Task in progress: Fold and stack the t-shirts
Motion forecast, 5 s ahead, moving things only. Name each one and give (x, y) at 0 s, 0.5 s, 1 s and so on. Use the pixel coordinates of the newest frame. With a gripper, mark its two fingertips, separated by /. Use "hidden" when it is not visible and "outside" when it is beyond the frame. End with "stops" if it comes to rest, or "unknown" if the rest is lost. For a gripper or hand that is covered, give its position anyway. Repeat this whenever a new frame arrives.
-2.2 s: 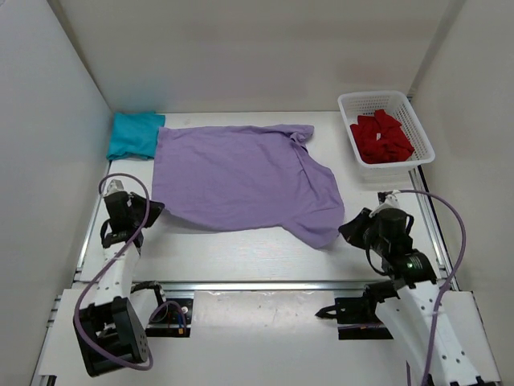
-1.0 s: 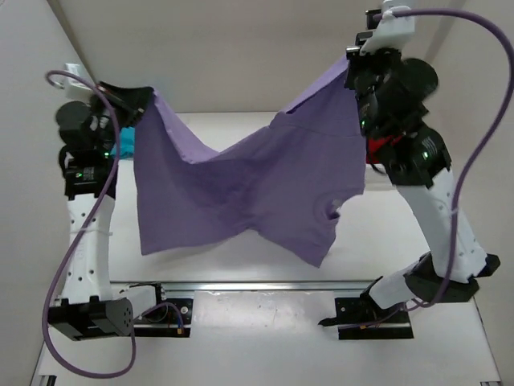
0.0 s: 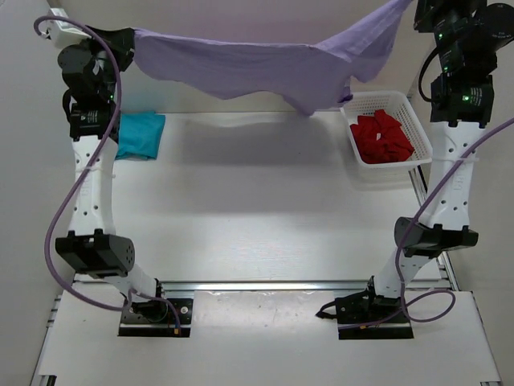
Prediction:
purple t-shirt: (277, 66) (268, 107) (258, 149) (250, 183) (249, 176) (248, 169) stops
robot's left gripper: (129, 30)/(129, 30) (156, 181)/(156, 181) (161, 213)/(161, 213) (162, 212)/(162, 212) (155, 199)/(155, 199) (154, 193)/(154, 193) (154, 193)/(155, 190) (155, 199)/(159, 192) (168, 212)/(172, 205) (186, 202)/(191, 196) (189, 201)/(192, 197)
robot's right gripper: outside (332, 202)/(334, 202) (337, 242)/(339, 243) (331, 234)/(333, 235) (335, 178)/(336, 179) (334, 151)/(335, 152) (327, 143)/(330, 144) (336, 183)/(338, 184) (341, 196)/(345, 198) (336, 201)/(342, 204) (337, 203)/(339, 204)

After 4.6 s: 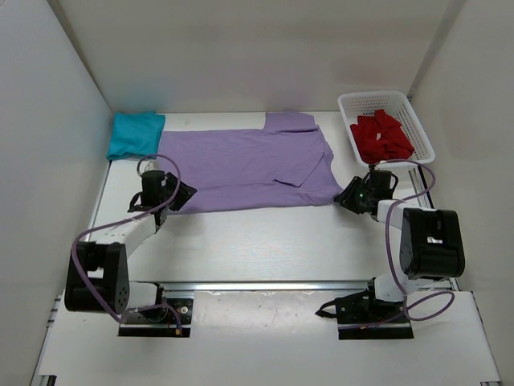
purple t-shirt: (248, 167) (248, 170) (250, 186) stops
robot's left gripper: (189, 195)/(194, 190) (185, 203)/(187, 200) (178, 229)/(181, 224) (203, 210)/(208, 206) (234, 218)/(240, 217) (237, 219)/(242, 217) (237, 223)/(242, 221) stops
robot's right gripper: (336, 199)/(341, 203) (338, 209)/(340, 210) (338, 238)/(340, 240) (323, 224)/(325, 225) (301, 213)/(308, 215) (298, 212)/(303, 214) (294, 203)/(296, 204) (280, 178)/(284, 179) (299, 208)/(305, 210) (295, 209)/(298, 211) (283, 181)/(285, 182)

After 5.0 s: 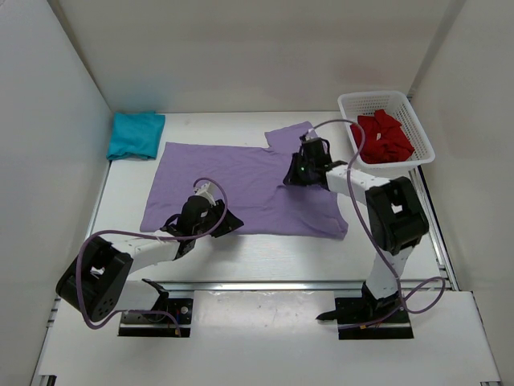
purple t-shirt: (250, 187) (250, 187) (250, 186) (249, 185) (248, 193) (250, 208) stops
robot's left gripper: (237, 224)/(242, 222) (239, 224)/(244, 222) (234, 224)/(240, 222) (230, 224)/(235, 223) (222, 226)/(225, 225) (212, 245)/(216, 244) (184, 161)/(186, 159) (163, 159)/(171, 154) (167, 160)/(170, 158) (169, 162)/(169, 162) (175, 160)/(175, 160)
robot's right gripper: (283, 181)/(285, 182) (285, 190)/(292, 190) (326, 223)/(328, 223) (317, 208)/(321, 209) (298, 220)/(299, 220) (304, 247)/(309, 248) (294, 232)/(298, 232) (293, 233)/(298, 233) (289, 233)/(294, 233) (305, 176)/(312, 177) (310, 139)/(319, 141)

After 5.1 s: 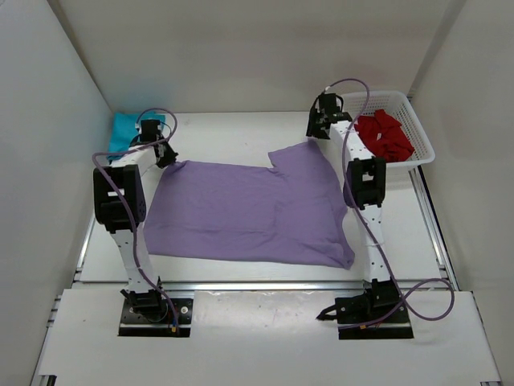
purple t-shirt: (251, 210) (251, 210) (251, 210) (251, 211) (249, 215) (248, 220) (248, 225) stops
robot's left gripper: (173, 161)/(173, 161) (174, 160)/(174, 160) (174, 160)/(174, 160) (174, 162)/(174, 162) (166, 172)/(166, 172) (155, 167)/(155, 167) (155, 186)/(155, 186) (150, 189)/(152, 184) (226, 204)/(229, 202) (231, 232)/(234, 231) (231, 229)/(234, 228)
robot's right gripper: (310, 135)/(319, 137) (313, 140)/(319, 141) (308, 141)/(315, 142) (314, 141)/(316, 141) (325, 171)/(327, 172) (337, 195)/(339, 196) (341, 218)/(343, 218) (340, 224)/(348, 227) (299, 204)/(307, 205) (295, 199)/(299, 199) (290, 216)/(291, 216)

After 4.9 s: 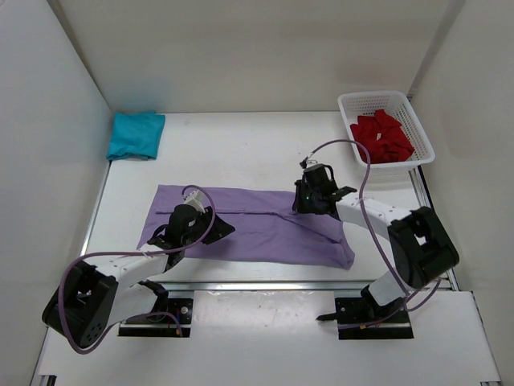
purple t-shirt: (248, 225) (248, 229) (248, 230) (248, 231) (247, 231) (233, 199) (232, 187) (233, 184) (233, 184) (261, 199) (267, 200)
robot's left gripper: (230, 229)/(234, 228) (230, 227)/(234, 226) (253, 227)/(257, 226) (285, 235)/(289, 235) (275, 218)/(279, 217) (245, 228)/(249, 226) (221, 228)/(227, 226) (206, 205)/(214, 203) (206, 208)/(213, 207) (224, 232)/(232, 232) (213, 256)/(224, 257)
robot's right gripper: (292, 208)/(294, 208) (284, 242)/(286, 242) (313, 221)/(315, 221) (330, 245)/(332, 246) (319, 226)/(321, 227) (290, 176)/(292, 176) (286, 123)/(291, 123) (237, 236)/(245, 235) (220, 229)/(222, 229) (295, 231)/(303, 234) (300, 272)/(309, 274)

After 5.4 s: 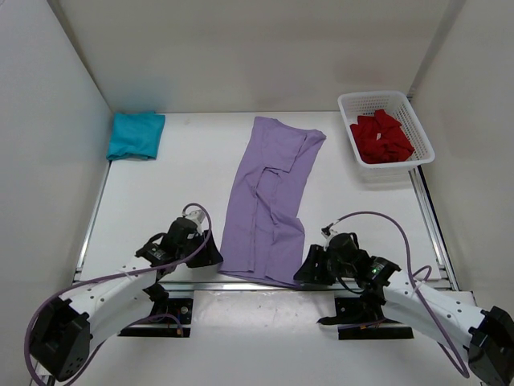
purple t-shirt: (271, 201) (269, 203) (270, 196) (273, 180) (274, 175) (274, 173) (275, 172) (275, 171) (275, 176) (275, 187) (275, 197)
robot's left gripper: (210, 260)/(222, 259) (222, 266)/(223, 266) (227, 257)/(227, 257) (236, 193)/(236, 193) (241, 173)/(241, 173) (239, 168)/(246, 163) (215, 199)/(224, 192) (225, 213)/(232, 208) (230, 200)/(230, 200) (223, 239)/(227, 235) (231, 227)/(237, 224)
robot's right gripper: (295, 277)/(305, 280) (295, 278)/(298, 279) (299, 265)/(300, 266) (310, 205)/(312, 206) (309, 182)/(310, 183) (307, 176)/(310, 178) (303, 209)/(306, 210) (293, 221)/(299, 223) (308, 216)/(309, 217) (313, 247)/(321, 249) (300, 245)/(302, 245)

